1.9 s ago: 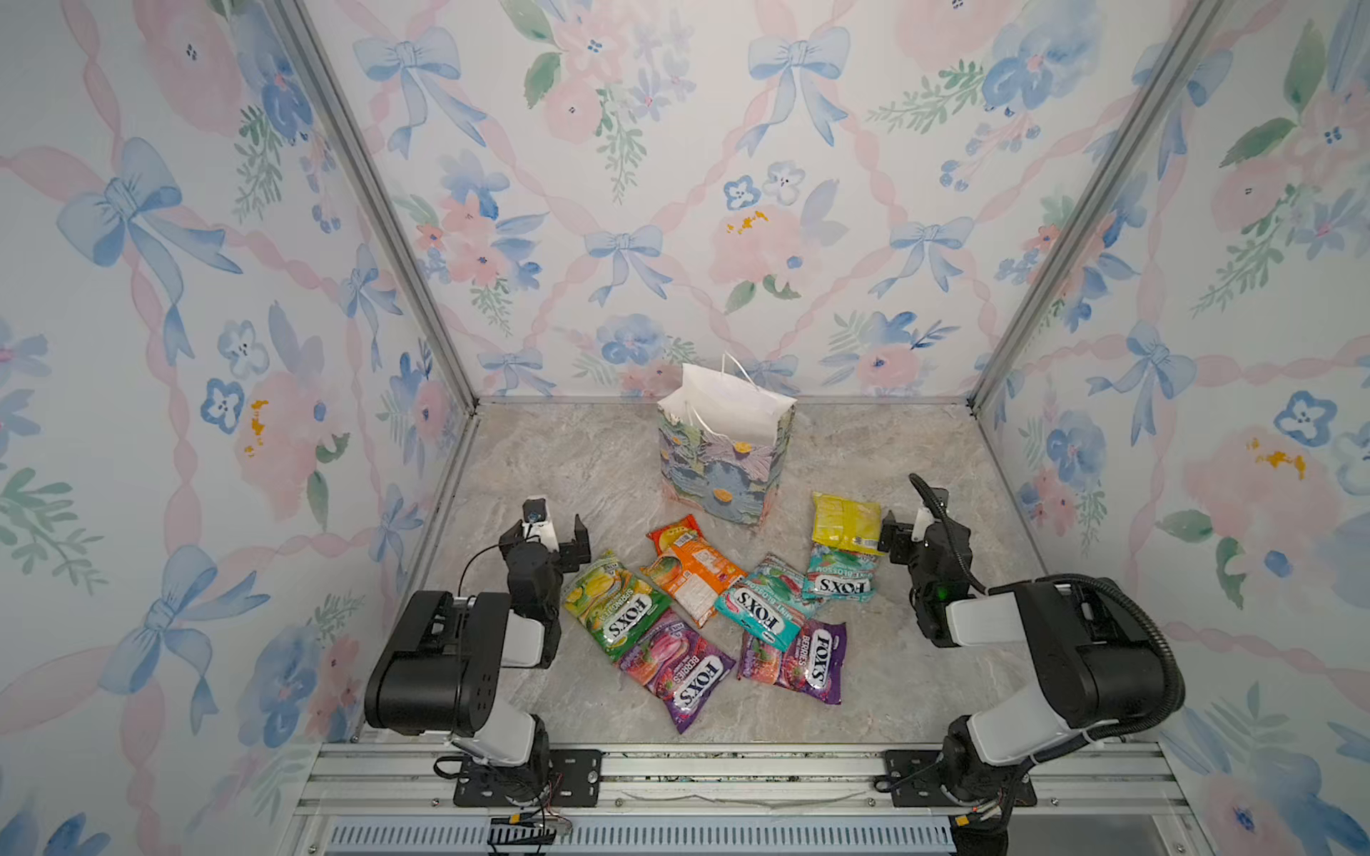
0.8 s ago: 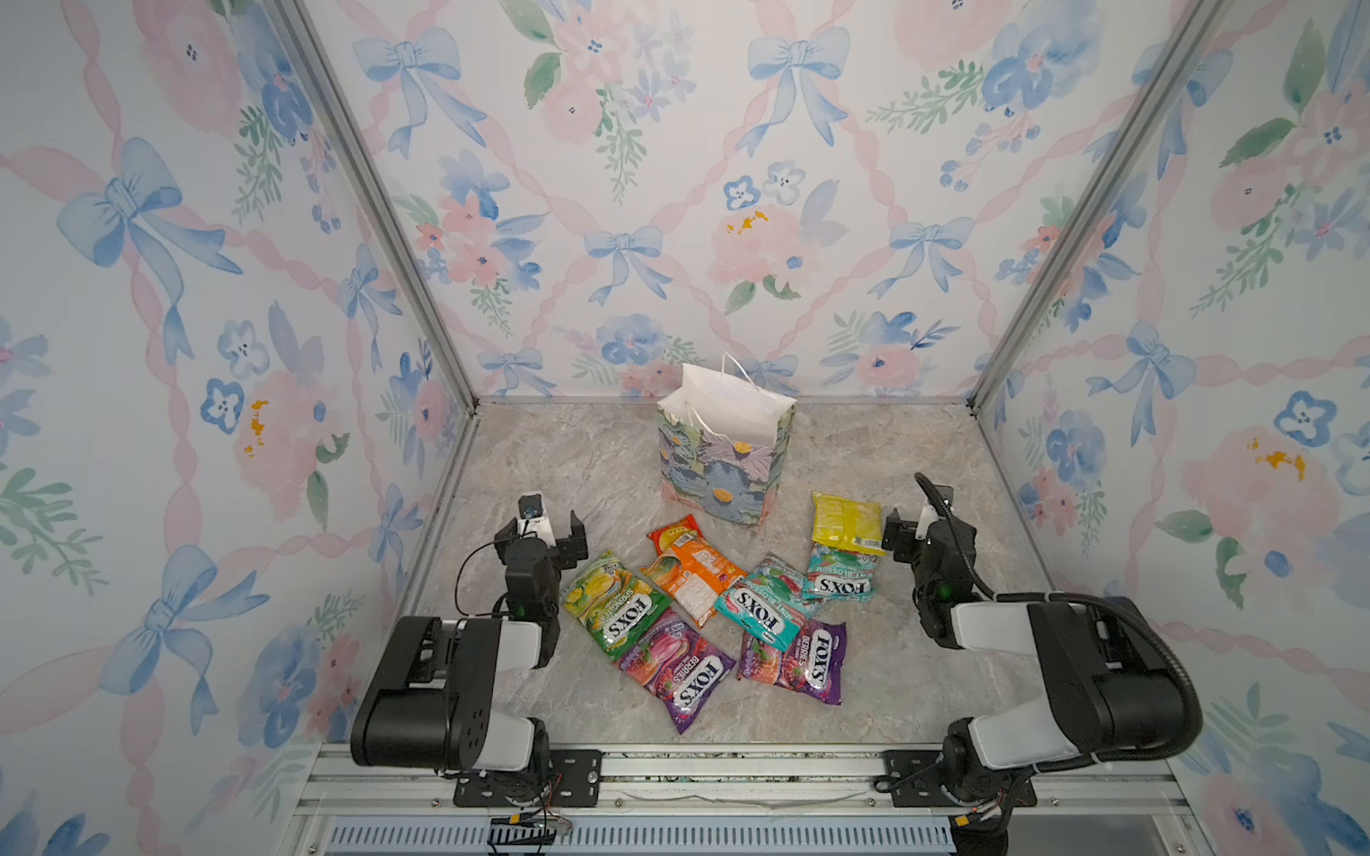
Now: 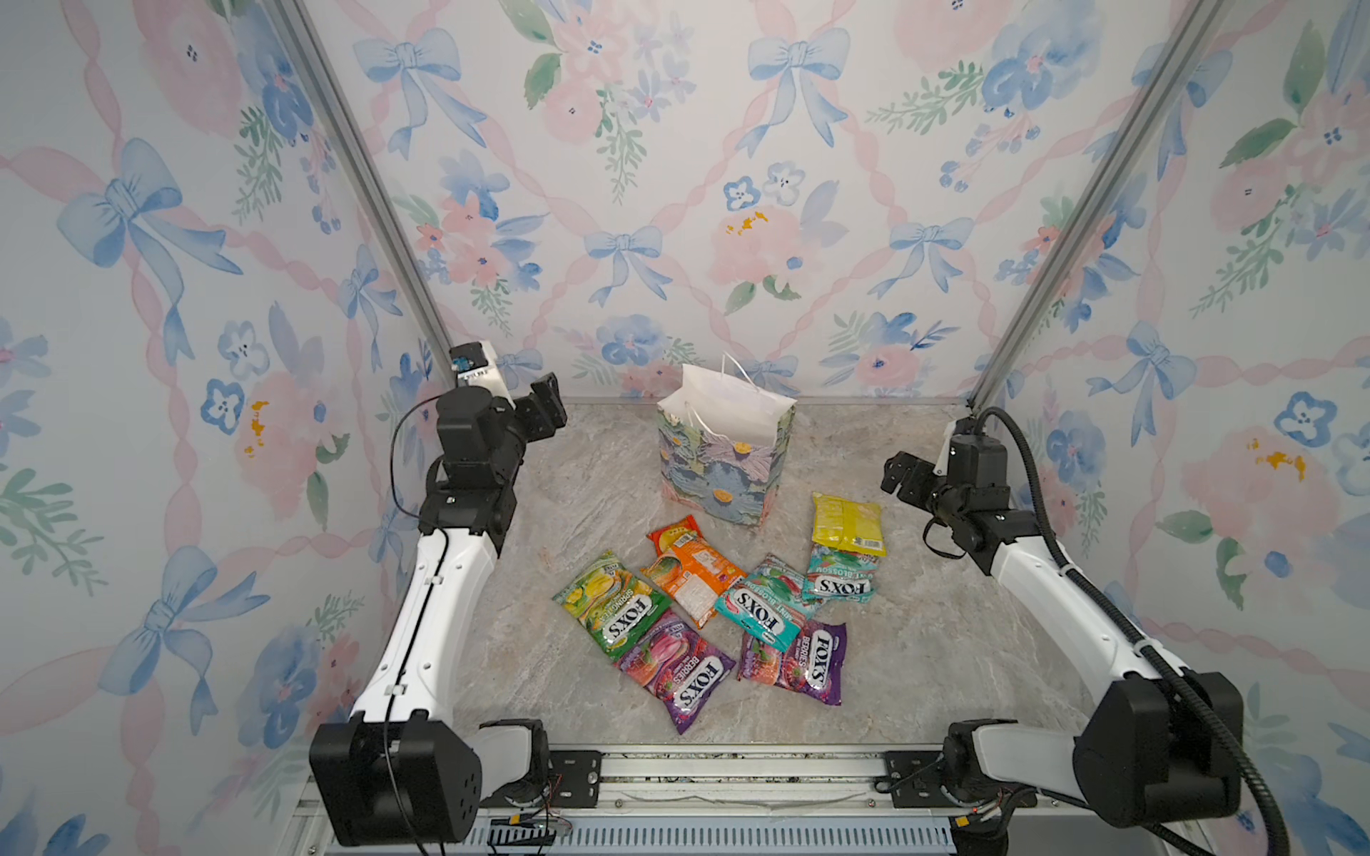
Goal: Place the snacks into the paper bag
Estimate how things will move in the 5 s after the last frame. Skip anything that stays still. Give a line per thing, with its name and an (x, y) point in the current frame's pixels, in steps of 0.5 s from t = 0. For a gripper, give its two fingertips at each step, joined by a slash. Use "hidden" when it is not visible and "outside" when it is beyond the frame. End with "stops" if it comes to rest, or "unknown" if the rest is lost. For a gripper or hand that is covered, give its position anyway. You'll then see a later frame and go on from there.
floral paper bag: (723, 445) (723, 445) (722, 444) (717, 441) (714, 439) (670, 440) (620, 460) (603, 470) stops
robot's left gripper: (507, 391)/(553, 378) (605, 379)/(638, 377) (643, 371)/(675, 374) (654, 383)/(678, 387) (659, 388)/(661, 388) (620, 392)/(620, 392) (553, 441)/(554, 441) (517, 439)/(564, 431) (544, 407)/(586, 411) (553, 403)/(589, 409) (558, 400)/(591, 409)
robot's right gripper: (887, 464)/(936, 484) (809, 460)/(855, 470) (774, 457)/(818, 462) (770, 459)/(815, 463) (774, 463)/(820, 466) (777, 473)/(822, 476) (772, 469)/(816, 473) (771, 469)/(814, 474) (787, 477)/(831, 483) (789, 477)/(834, 485) (778, 485)/(821, 492)

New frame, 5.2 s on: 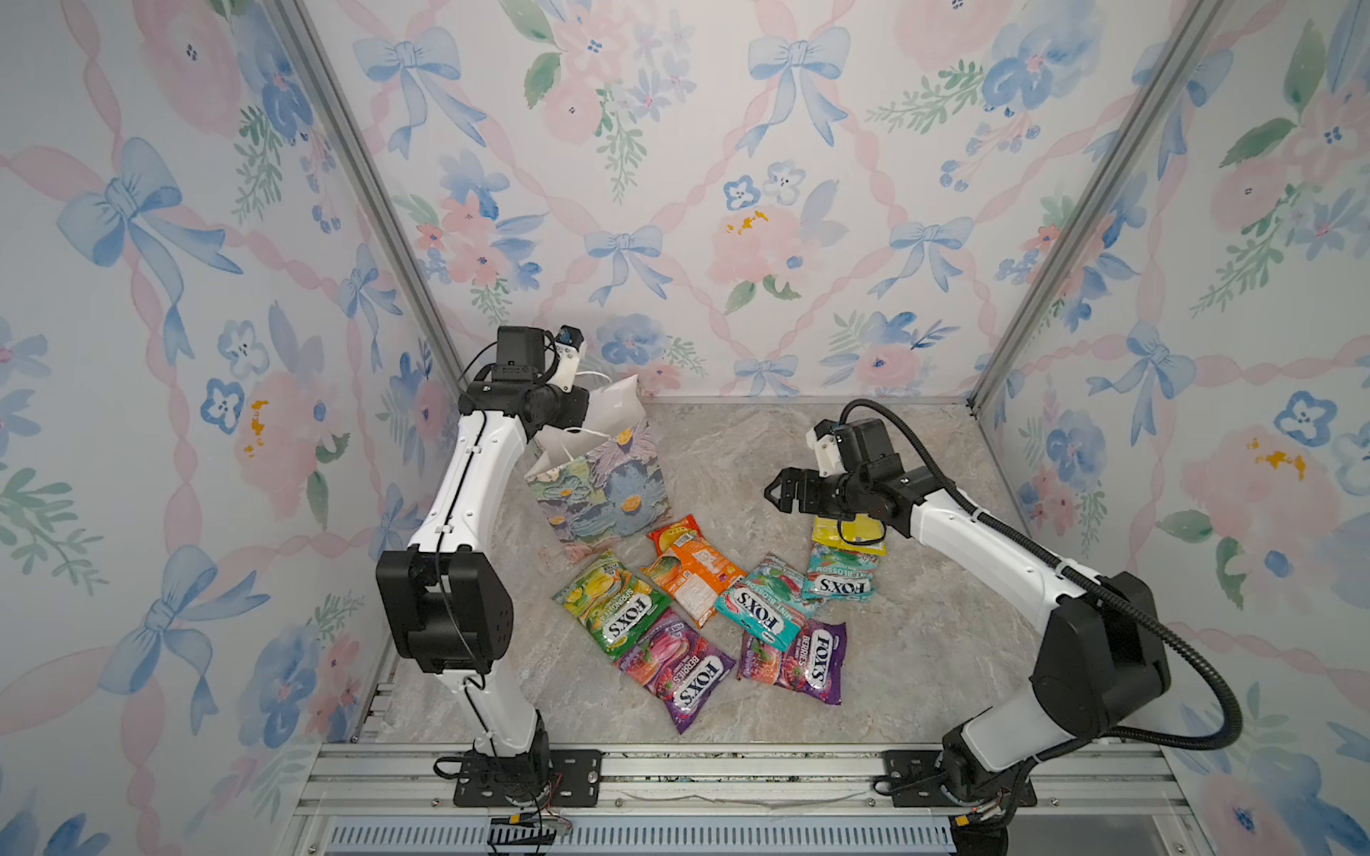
purple Fox's candy bag: (677, 668) (677, 668) (677, 668) (677, 668) (677, 668) (675, 666) (675, 649) (692, 572) (724, 459) (730, 380) (703, 336)
robot's left gripper: (570, 400)/(588, 406) (576, 406)/(582, 408) (576, 410)/(577, 411) (575, 414)/(576, 414) (575, 414)/(576, 414) (575, 414)/(576, 414) (578, 415)/(578, 415) (582, 415)/(582, 415) (589, 415)/(590, 415) stops
robot's right gripper: (766, 494)/(808, 500) (727, 511)/(769, 513) (693, 556)/(727, 548) (692, 661)/(723, 641) (697, 670)/(727, 650) (699, 658)/(706, 654) (693, 633)/(695, 632) (710, 564)/(711, 564) (740, 454)/(741, 454) (745, 370)/(746, 370) (709, 327)/(711, 327)

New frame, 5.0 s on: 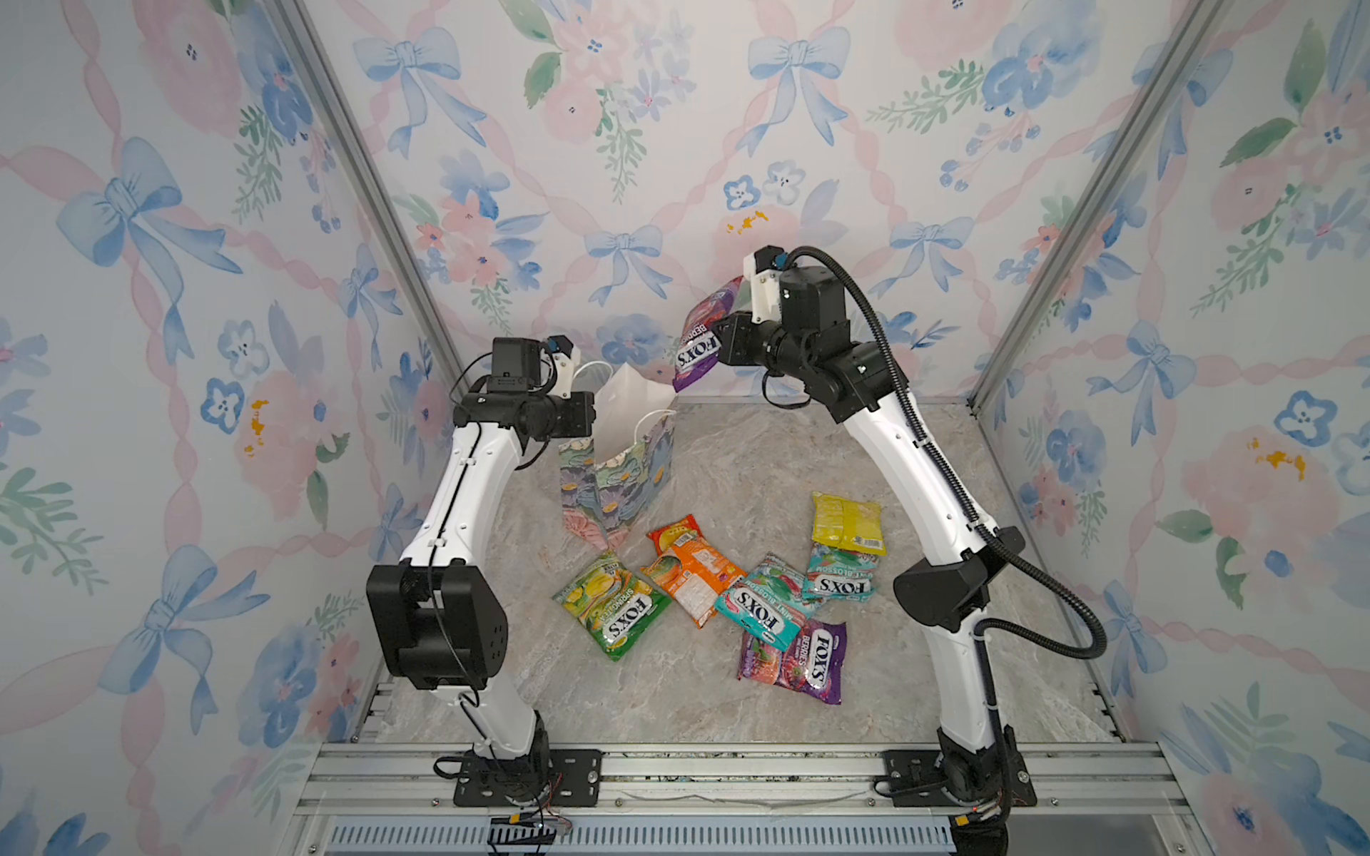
purple Fox's candy bag: (706, 334) (655, 362) (639, 383) (629, 413) (626, 417) (625, 417) (618, 415) (623, 467) stops
robot's right gripper: (713, 325)/(714, 325) (661, 349)/(662, 349) (643, 362)/(644, 362) (626, 399)/(628, 398) (635, 403)/(636, 402) (623, 402)/(624, 402) (617, 404)/(618, 403) (601, 404)/(637, 397) (606, 381)/(654, 368) (711, 482)/(758, 467) (780, 574)/(830, 581)

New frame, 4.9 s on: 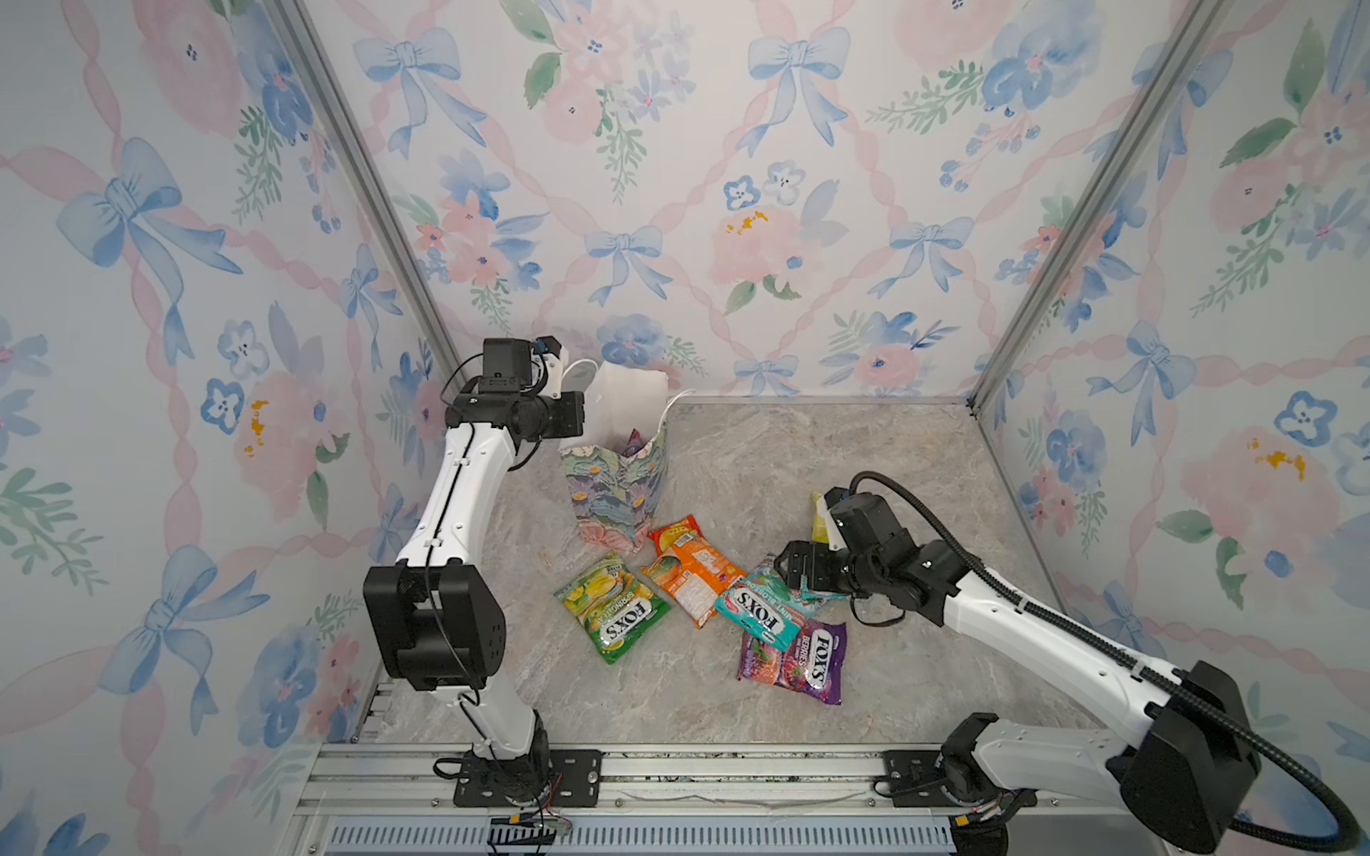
teal Fox's candy bag: (771, 601) (771, 601) (771, 601) (768, 600) (752, 590) (744, 583) (739, 578) (736, 556) (732, 523) (734, 460) (745, 396)
robot's right gripper: (775, 564)/(824, 568) (786, 603)/(832, 618) (776, 597)/(818, 615) (770, 600)/(810, 619) (757, 591)/(785, 607) (763, 594)/(772, 599) (760, 581)/(763, 582) (758, 556)/(761, 557) (754, 512)/(757, 512) (755, 457)/(759, 457) (765, 389)/(769, 389)

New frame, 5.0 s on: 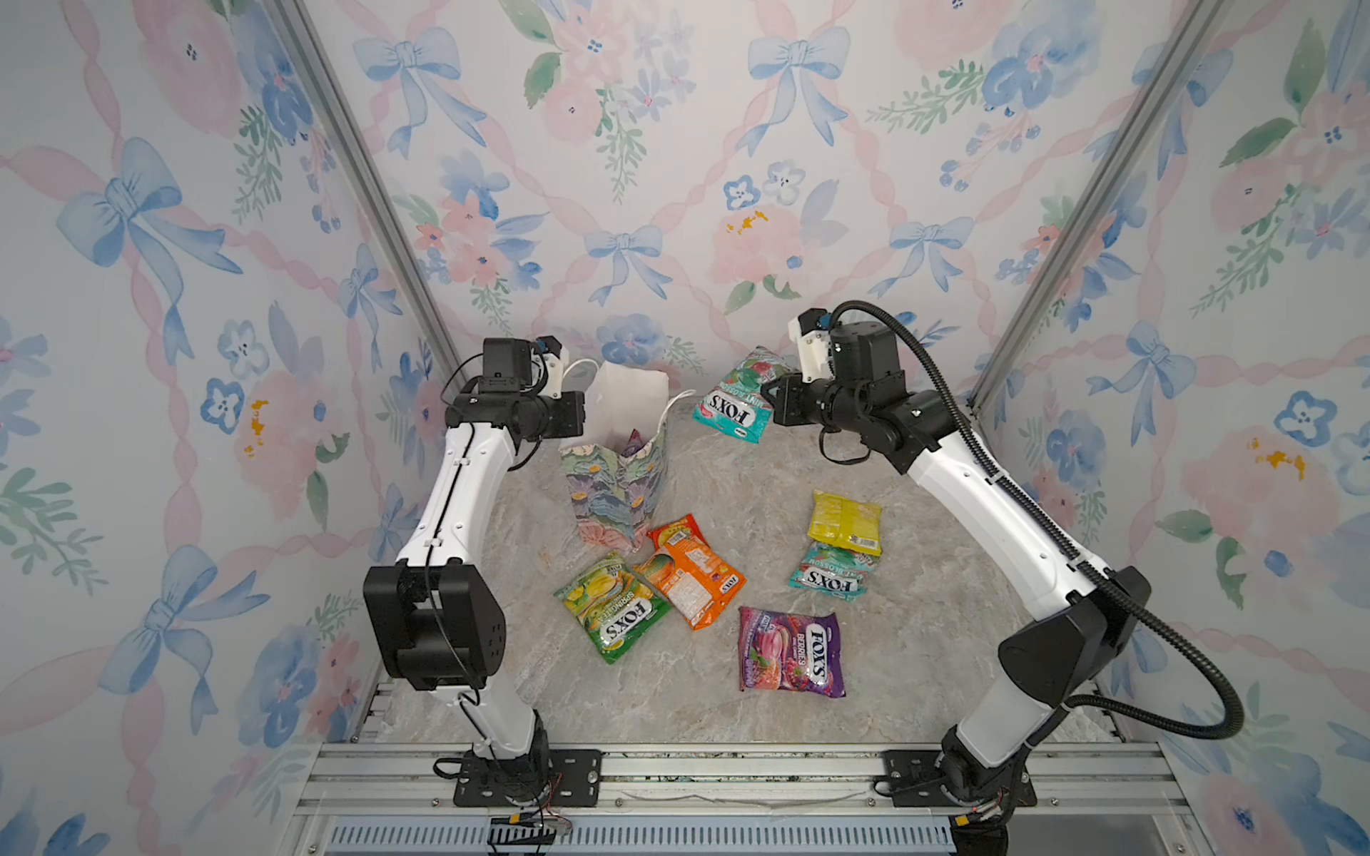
teal Fox's candy bag: (745, 396) (732, 351) (684, 335) (649, 368) (653, 398) (637, 418) (630, 421) (625, 426) (631, 462) (627, 472) (627, 473)
robot's right gripper: (765, 389)/(769, 389) (751, 344)/(755, 343) (701, 325)/(705, 325) (660, 363)/(664, 362) (667, 388)/(671, 387) (645, 407)/(649, 406) (639, 411)/(643, 410) (635, 407)/(639, 406) (618, 394)/(653, 382) (649, 356)/(695, 338) (738, 499)/(785, 483)

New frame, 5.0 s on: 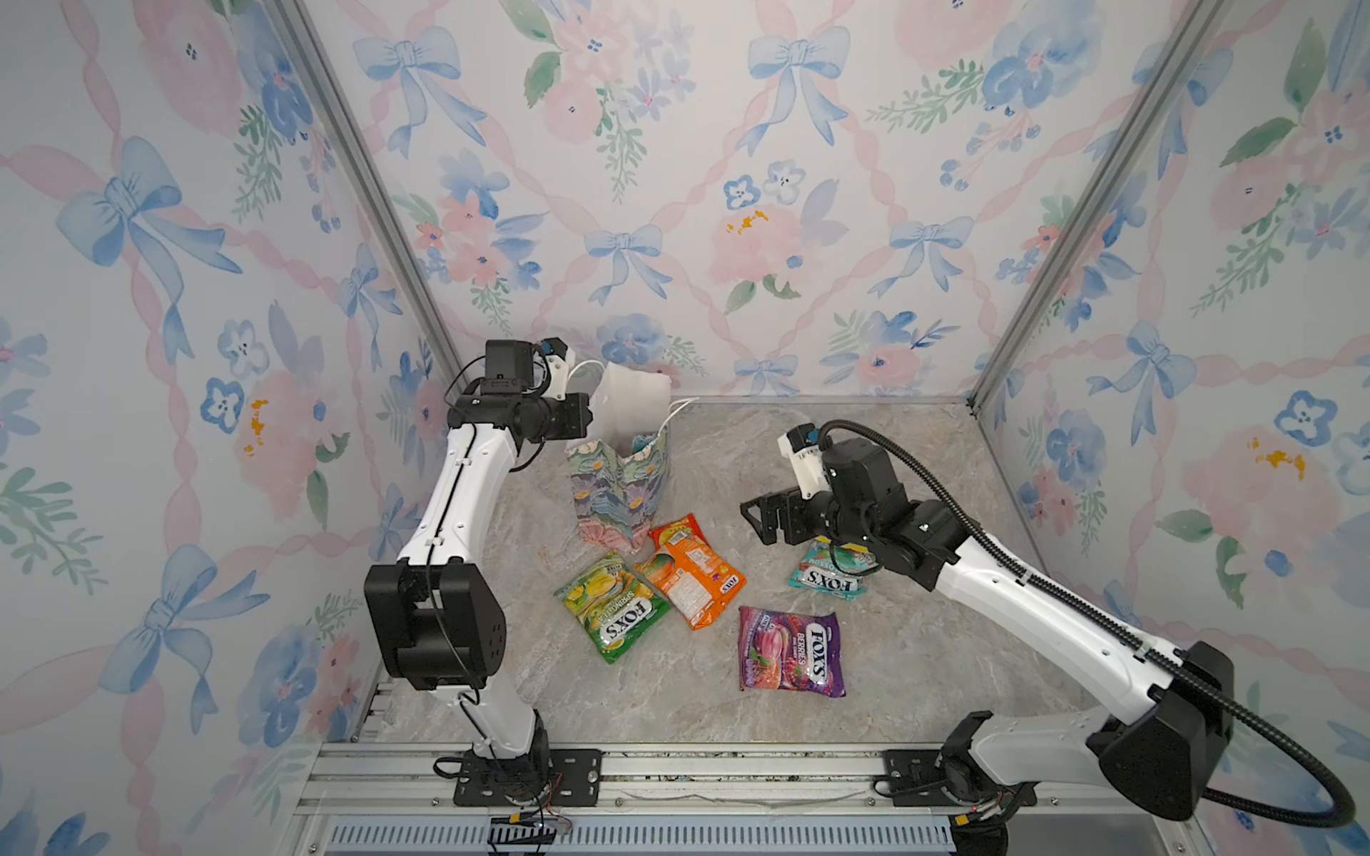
purple Fox's candy bag: (790, 651) (790, 651) (790, 651) (790, 651) (763, 629) (733, 606) (718, 604) stops
robot's right gripper: (742, 506)/(789, 492) (796, 591)/(845, 595) (820, 638)/(855, 648) (820, 640)/(832, 643) (789, 602)/(790, 602) (730, 558)/(732, 558) (692, 543)/(721, 532) (748, 583)/(786, 588) (745, 596)/(782, 611) (735, 597)/(768, 616) (728, 594)/(749, 611)

